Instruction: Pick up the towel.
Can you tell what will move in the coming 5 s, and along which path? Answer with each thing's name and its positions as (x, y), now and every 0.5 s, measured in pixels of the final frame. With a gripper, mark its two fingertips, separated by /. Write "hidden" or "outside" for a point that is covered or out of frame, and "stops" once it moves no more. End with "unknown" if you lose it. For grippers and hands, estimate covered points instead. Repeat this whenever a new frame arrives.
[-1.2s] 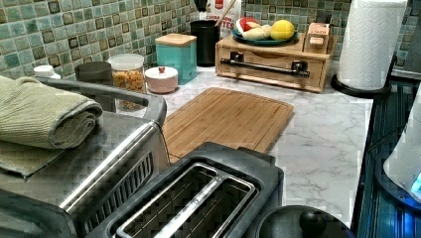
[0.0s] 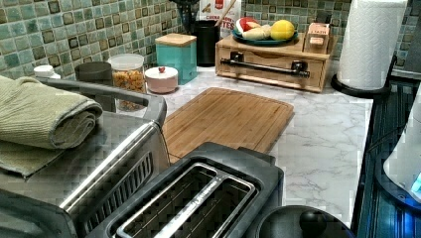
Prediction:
rolled green towel: (41, 122) (41, 122) (41, 122) (41, 122) (41, 122) (41, 122) (41, 122) (41, 122) (39, 122) (44, 117) (66, 88)
black robot gripper: (175, 13)/(188, 33) (135, 5)/(155, 30) (97, 7)/(124, 29) (58, 20)/(94, 32) (35, 30)/(75, 48) (22, 47)/(63, 69) (24, 73)/(65, 91) (5, 82)/(50, 90) (0, 100)/(43, 91) (7, 101)/(48, 87) (38, 72)/(70, 59)

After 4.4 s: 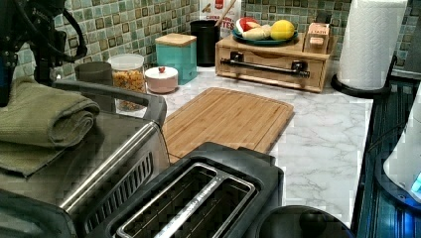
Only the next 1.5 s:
rolled green towel: (39, 123) (62, 94) (84, 65) (106, 35)
black robot gripper: (1, 107)/(43, 92) (32, 78)/(65, 65) (63, 49)/(87, 38) (94, 20)/(109, 11)

